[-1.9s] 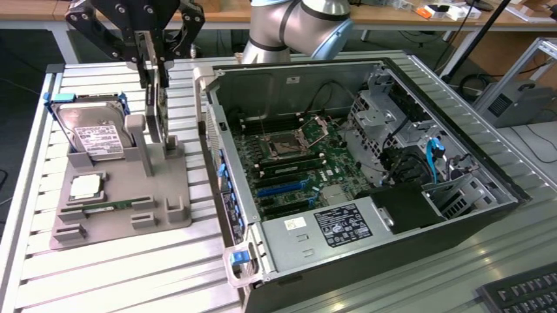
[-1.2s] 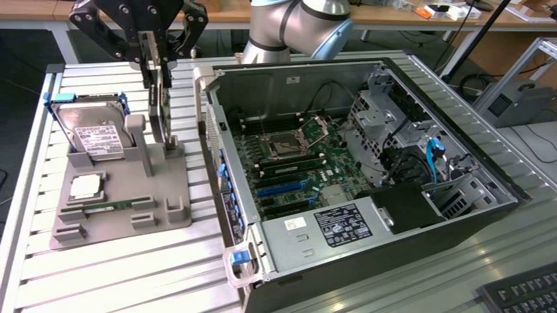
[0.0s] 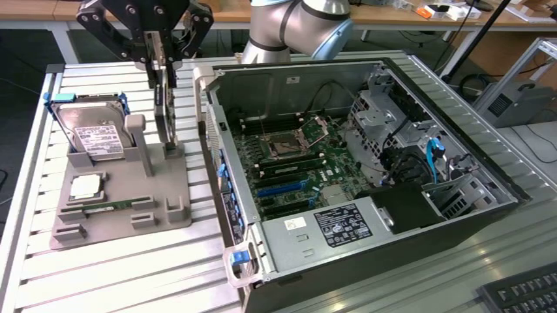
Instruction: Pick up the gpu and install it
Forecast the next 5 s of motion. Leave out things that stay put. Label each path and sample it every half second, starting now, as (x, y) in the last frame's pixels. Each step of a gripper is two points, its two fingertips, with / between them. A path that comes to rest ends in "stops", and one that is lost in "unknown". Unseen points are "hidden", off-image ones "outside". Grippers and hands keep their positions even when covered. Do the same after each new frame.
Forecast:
graphics card: (162, 95) (163, 95) (165, 95) (166, 96) (167, 96) (168, 96) (170, 96) (171, 95) stops
black robot gripper: (154, 86)/(172, 85) (155, 86)/(173, 85) (156, 87)/(174, 86) (157, 87)/(176, 86) (158, 87)/(177, 86) (160, 87)/(178, 86) (161, 87)/(179, 86) (162, 87)/(180, 86) stops

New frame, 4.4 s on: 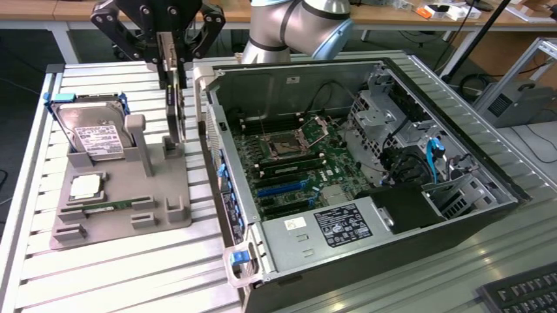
graphics card: (173, 95) (174, 95) (175, 95) (176, 95) (177, 94) (178, 94) (180, 94) (183, 93) (186, 93) (190, 93) (193, 93)
black robot gripper: (164, 87)/(183, 86) (165, 87)/(184, 86) (166, 87)/(184, 86) (167, 87)/(185, 86) (168, 87)/(187, 86) (170, 86)/(188, 85) (171, 86)/(189, 85) (174, 86)/(192, 85) (177, 86)/(195, 85) (180, 85)/(199, 85) (183, 85)/(202, 84)

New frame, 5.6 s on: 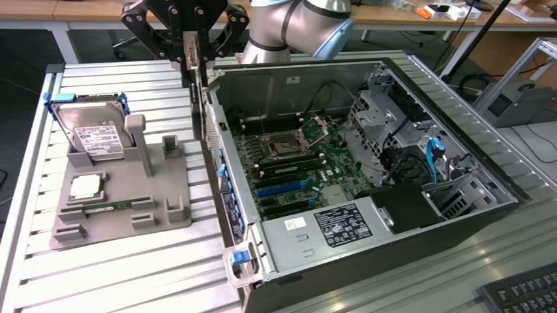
graphics card: (197, 92) (200, 92) (201, 92) (204, 91) (207, 91) (210, 91) (214, 91) (217, 91) (220, 90) (223, 90) (227, 90)
black robot gripper: (187, 85)/(205, 84) (189, 85)/(208, 84) (191, 85)/(210, 84) (194, 84)/(212, 83) (197, 84)/(215, 83) (200, 84)/(218, 83) (204, 84)/(221, 83) (207, 84)/(224, 83) (209, 83)/(227, 83) (213, 83)/(231, 83) (216, 83)/(234, 82)

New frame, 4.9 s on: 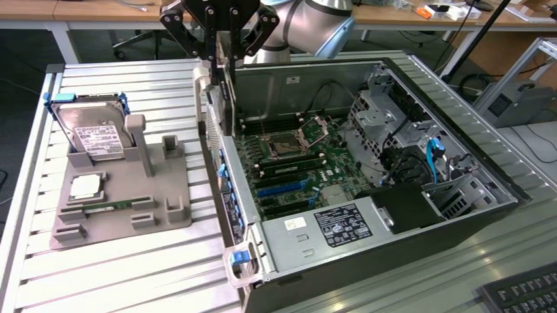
graphics card: (226, 90) (229, 90) (232, 90) (234, 90) (238, 89) (242, 89) (246, 89) (250, 89) (253, 89) (255, 88) (258, 88)
black robot gripper: (216, 83)/(233, 82) (219, 83)/(236, 82) (221, 83)/(239, 82) (224, 83)/(241, 82) (228, 82)/(245, 81) (232, 82)/(249, 81) (236, 82)/(253, 81) (239, 82)/(256, 81) (242, 82)/(259, 81) (245, 81)/(261, 80) (247, 81)/(263, 80)

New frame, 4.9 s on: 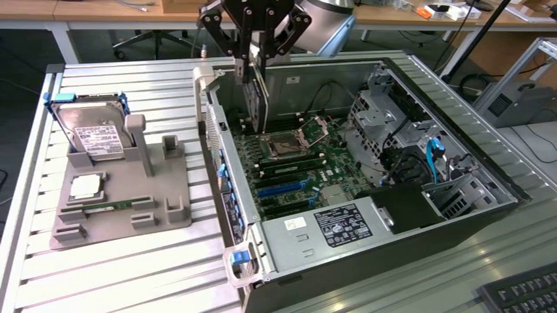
graphics card: (258, 88) (260, 88) (262, 88) (265, 87) (267, 87) (270, 87) (273, 87) (276, 87) (279, 86) (282, 86) (285, 86)
black robot gripper: (246, 81)/(263, 80) (249, 81)/(265, 80) (251, 81)/(268, 80) (254, 80)/(270, 80) (256, 80)/(273, 79) (259, 80)/(275, 79) (262, 80)/(278, 79) (265, 80)/(281, 79) (268, 79)/(284, 79) (271, 79)/(287, 78) (273, 79)/(290, 78)

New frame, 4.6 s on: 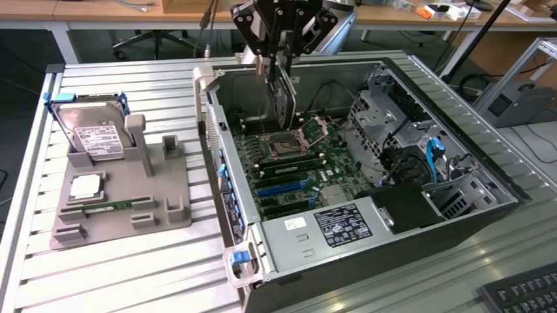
graphics card: (283, 86) (285, 86) (288, 86) (291, 86) (292, 85) (294, 85) (295, 85) (298, 85) (300, 85) stops
black robot gripper: (272, 79)/(288, 78) (274, 79)/(290, 78) (276, 79)/(293, 78) (278, 79)/(295, 78) (281, 79)/(297, 78) (282, 79)/(298, 78) (284, 78)/(299, 77) (286, 78)/(302, 77) (288, 78)/(304, 77) stops

